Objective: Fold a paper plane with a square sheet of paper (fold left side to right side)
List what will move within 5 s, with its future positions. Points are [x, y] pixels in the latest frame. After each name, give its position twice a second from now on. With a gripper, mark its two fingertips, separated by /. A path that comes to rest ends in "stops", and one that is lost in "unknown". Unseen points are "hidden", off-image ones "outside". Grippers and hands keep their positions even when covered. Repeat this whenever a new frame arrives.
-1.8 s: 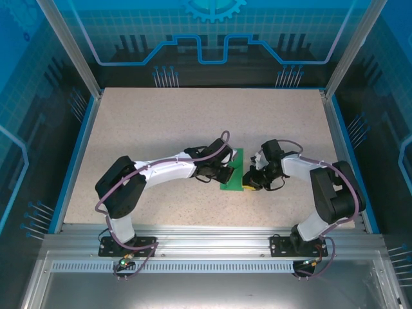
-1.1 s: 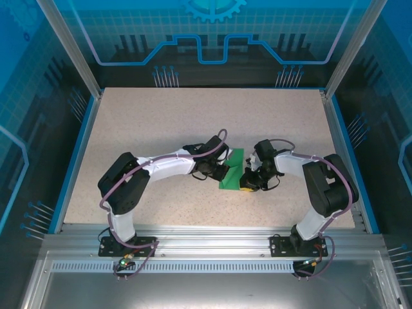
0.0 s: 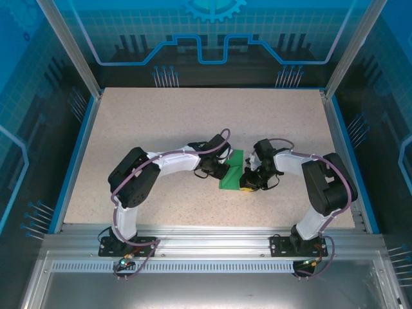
robot's left gripper: [222, 174]/[222, 174] [222, 172]/[223, 173] [221, 172]/[222, 173] [222, 172]/[222, 173] [221, 172]/[222, 173] [221, 172]/[222, 173] [221, 172]/[222, 173] [221, 172]/[222, 173] [221, 172]/[222, 173] [221, 172]/[222, 173] [216, 163]/[225, 167]
robot's right gripper: [240, 188]/[242, 189] [240, 189]/[242, 189] [240, 189]/[242, 189] [240, 189]/[242, 189] [240, 189]/[242, 189] [240, 188]/[242, 189] [239, 176]/[241, 177] [230, 164]/[231, 165] [231, 170]/[233, 171] stops

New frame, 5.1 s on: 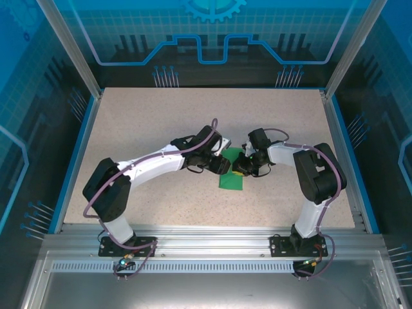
robot's left gripper: [219, 164]/[227, 168] [226, 180]/[233, 182] [225, 183]/[232, 185] [222, 186]/[228, 188] [222, 186]/[226, 187] [222, 186]/[226, 187] [222, 186]/[225, 187] [222, 185]/[226, 187] [229, 177]/[234, 179] [227, 183]/[231, 184] [220, 188]/[225, 189]
robot's right gripper: [233, 172]/[234, 172] [233, 172]/[234, 172] [233, 172]/[234, 172] [233, 172]/[234, 172] [231, 173]/[231, 173] [228, 179]/[228, 179] [234, 174]/[234, 174] [240, 170]/[240, 170] stops

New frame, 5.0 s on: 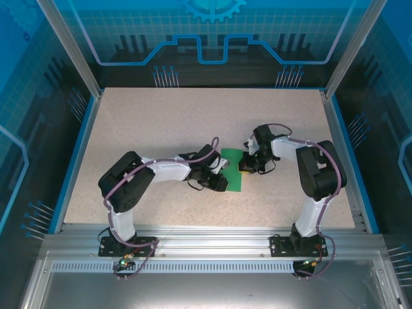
robot's left gripper: [220, 188]/[225, 189] [214, 191]/[219, 192] [219, 185]/[224, 186] [219, 186]/[224, 187] [219, 186]/[223, 187] [219, 187]/[222, 187] [219, 187]/[222, 188] [219, 187]/[222, 188] [217, 187]/[224, 189] [206, 175]/[219, 178] [206, 169]/[219, 170]
robot's right gripper: [240, 171]/[240, 171] [240, 172]/[240, 172] [240, 172]/[240, 172] [241, 171]/[241, 171] [230, 174]/[230, 174] [227, 180]/[227, 180] [231, 178]/[231, 178] [241, 173]/[241, 173] [243, 171]/[243, 171] [244, 161]/[250, 164] [232, 171]/[237, 174]

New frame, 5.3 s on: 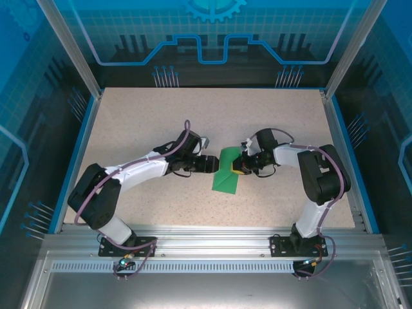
green paper sheet: [227, 170] [235, 121] [231, 101] [228, 101] [226, 105] [217, 130] [203, 149] [212, 164] stops
robot's left gripper: [202, 166]/[217, 166] [186, 135]/[201, 131] [202, 122]/[209, 118] [208, 118]/[210, 117] [208, 121]/[208, 121] [205, 146]/[205, 146] [203, 162]/[203, 163] [217, 173]/[227, 180] [198, 150]/[216, 150] [188, 159]/[202, 153] [191, 163]/[205, 156]
robot's right gripper: [231, 170]/[231, 170] [242, 125]/[242, 125] [240, 103]/[240, 103] [233, 104]/[233, 104] [233, 107]/[234, 108] [263, 136]/[274, 140] [279, 157]/[291, 162] [280, 161]/[292, 168] [242, 160]/[253, 164] [214, 146]/[223, 149] [214, 149]/[223, 152]

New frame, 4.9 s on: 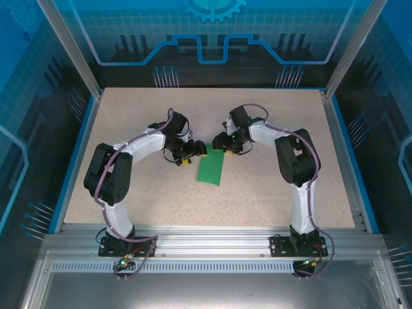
robot's left gripper: [191, 162]/[205, 156] [193, 167]/[206, 161] [201, 168]/[210, 163] [199, 168]/[207, 165] [200, 168]/[203, 167] [199, 171]/[201, 170] [200, 169]/[201, 169] [202, 169]/[202, 169] [202, 169]/[202, 169] [202, 168]/[203, 168] [196, 168]/[201, 165]
robot's right gripper: [214, 149]/[223, 151] [214, 150]/[223, 152] [214, 150]/[223, 151] [214, 150]/[223, 151] [214, 150]/[223, 151] [215, 152]/[227, 153] [218, 158]/[230, 157] [203, 188]/[212, 177] [202, 189]/[210, 177] [204, 182]/[207, 177] [205, 179]/[205, 179]

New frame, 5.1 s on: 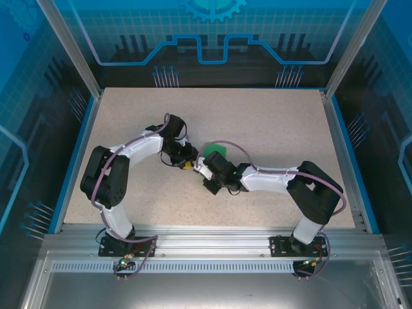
robot's left gripper: [193, 166]/[199, 163] [205, 151]/[208, 149] [213, 160]/[216, 159] [213, 160]/[215, 159] [213, 160]/[217, 158] [221, 163]/[225, 161] [218, 167]/[222, 166] [218, 167]/[222, 166] [218, 167]/[223, 166] [213, 162]/[220, 160] [214, 152]/[220, 150]
robot's right gripper: [207, 179]/[207, 179] [208, 180]/[208, 180] [209, 182]/[209, 182] [209, 180]/[209, 180] [209, 181]/[209, 181] [209, 182]/[209, 182] [210, 181]/[210, 181] [214, 177]/[214, 177] [215, 176]/[215, 176] [215, 175]/[215, 175] [216, 179]/[216, 179]

